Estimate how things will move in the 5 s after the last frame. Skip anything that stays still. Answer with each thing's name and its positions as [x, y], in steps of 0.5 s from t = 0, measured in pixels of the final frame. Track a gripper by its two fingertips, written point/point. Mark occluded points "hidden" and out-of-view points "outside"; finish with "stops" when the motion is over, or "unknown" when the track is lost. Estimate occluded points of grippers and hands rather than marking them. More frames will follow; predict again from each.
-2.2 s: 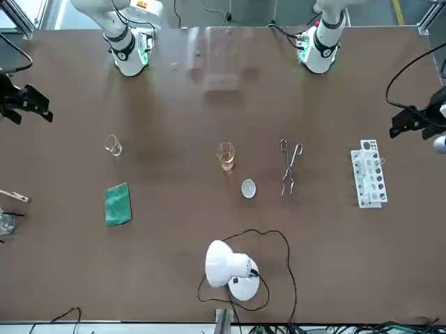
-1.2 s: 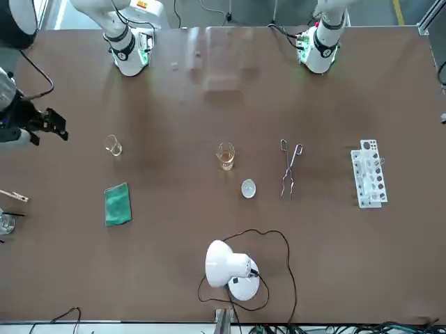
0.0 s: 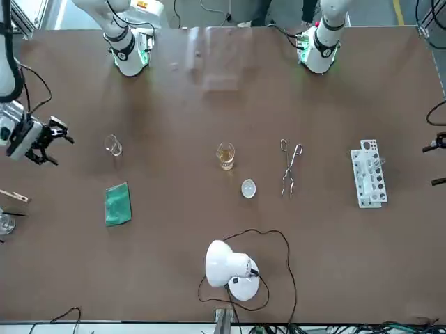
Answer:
left gripper: [73, 142]/[56, 164] [82, 137]/[70, 161] [91, 133]/[83, 157] [100, 128]/[96, 154] [105, 128]/[102, 152] [105, 131]/[105, 156] [111, 133]/[111, 157] [112, 134]/[113, 158] [114, 135]/[116, 159] [118, 136]/[119, 158] [118, 136]/[120, 158]
right gripper: [423, 150]/[431, 183] [411, 149]/[419, 181] [399, 149]/[406, 179] [387, 149]/[393, 177] [376, 152]/[382, 178] [370, 157]/[374, 175] [369, 159]/[373, 175] [369, 161]/[371, 175] [370, 164]/[372, 172] [372, 164]/[374, 171] [376, 162]/[377, 168]

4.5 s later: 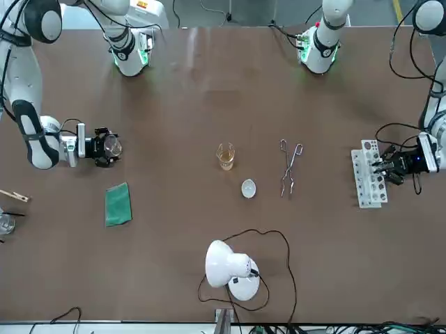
glass test tube: [373, 167] [376, 165] [381, 164] [382, 163] [364, 166] [331, 171] [299, 176] [281, 172] [267, 166] [252, 158] [244, 152]
left gripper: [118, 136]/[119, 158] [118, 136]/[120, 158] [118, 136]/[120, 158] [120, 135]/[121, 157] [122, 136]/[122, 156] [122, 137]/[122, 156] [122, 138]/[123, 155] [121, 139]/[122, 154] [121, 140]/[121, 153] [121, 141]/[122, 153] [126, 143]/[127, 155]
right gripper: [372, 164]/[374, 171] [376, 162]/[377, 168] [383, 157]/[384, 164] [384, 156]/[385, 163] [364, 161]/[365, 169] [330, 166]/[330, 173] [295, 172]/[296, 178] [277, 168]/[277, 175] [262, 162]/[262, 169] [246, 154]/[247, 162] [237, 149]/[238, 156]

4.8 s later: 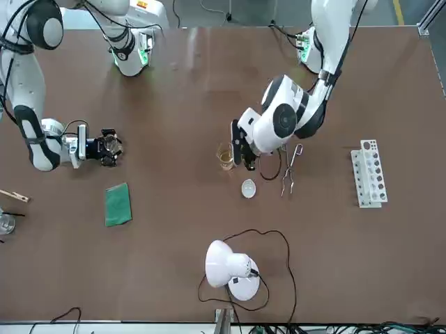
small clear glass beaker: [113, 145] [127, 151] [140, 157] [148, 159] [153, 161] stops
left gripper: [121, 141]/[122, 152] [134, 147]/[135, 158] [147, 152]/[147, 164] [154, 154]/[154, 166] [160, 155]/[160, 168] stops

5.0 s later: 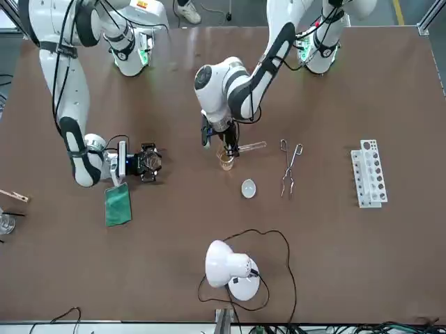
small clear glass beaker: [153, 161] [153, 161] [157, 161] [162, 161] [167, 161] [170, 161] [171, 160] [171, 160] [171, 160] [171, 160] [176, 156]
glass test tube: [245, 148] [245, 148] [247, 150] [247, 148] [247, 147] [247, 146] [247, 146] [246, 147] [246, 147] [264, 160] [302, 183]
left gripper: [161, 155]/[161, 168] [161, 155]/[161, 168] [165, 154]/[165, 167] [170, 154]/[170, 167] [175, 154]/[175, 167] [177, 154]/[177, 167] [178, 154]/[178, 166] [179, 154]/[179, 166] [179, 154]/[179, 166] [180, 153]/[179, 166] [185, 151]/[184, 163]
right gripper: [235, 148]/[236, 155] [235, 148]/[236, 155] [237, 150]/[238, 157] [237, 148]/[238, 156] [238, 146]/[238, 154] [239, 146]/[239, 154] [238, 147]/[239, 154] [237, 148]/[238, 155] [236, 149]/[237, 156] [251, 161]/[252, 170] [290, 185]/[292, 194]

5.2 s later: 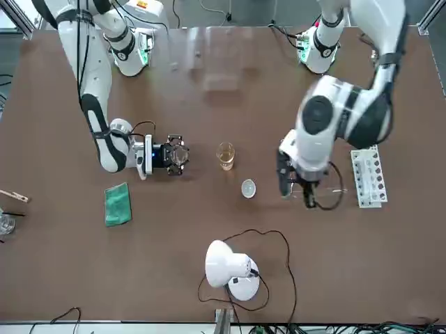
small clear glass beaker: [179, 154] [195, 146] [211, 138] [219, 132] [222, 129] [224, 128] [225, 129] [225, 129] [225, 130] stops
glass test tube: [319, 192] [348, 190] [376, 188] [374, 173] [374, 164] [385, 163] [386, 163] [384, 163] [382, 164] [378, 165] [375, 166]
left gripper: [188, 149]/[187, 161] [204, 141]/[203, 154] [220, 134]/[218, 146] [228, 127]/[226, 139] [232, 123]/[229, 135] [234, 123]/[229, 134] [234, 123]/[229, 134] [235, 124]/[228, 135] [235, 125]/[227, 135] stops
right gripper: [309, 195]/[311, 205] [341, 190]/[343, 200] [373, 186]/[375, 195] [373, 169]/[374, 178] [374, 158]/[375, 166] [385, 156]/[387, 164] [386, 155]/[389, 163] [385, 155]/[387, 163] [384, 155]/[386, 163] [379, 157]/[381, 165] [377, 159]/[379, 167]

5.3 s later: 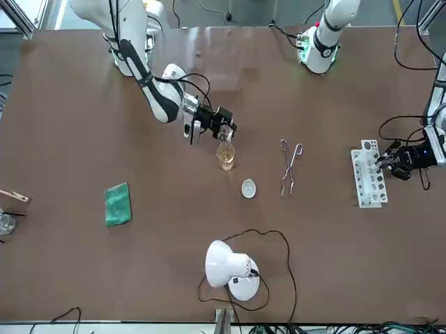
left gripper: [236, 129]/[224, 136] [236, 130]/[223, 136] [235, 131]/[223, 137] [235, 132]/[222, 137] [235, 134]/[221, 137] [234, 136]/[221, 137] stops

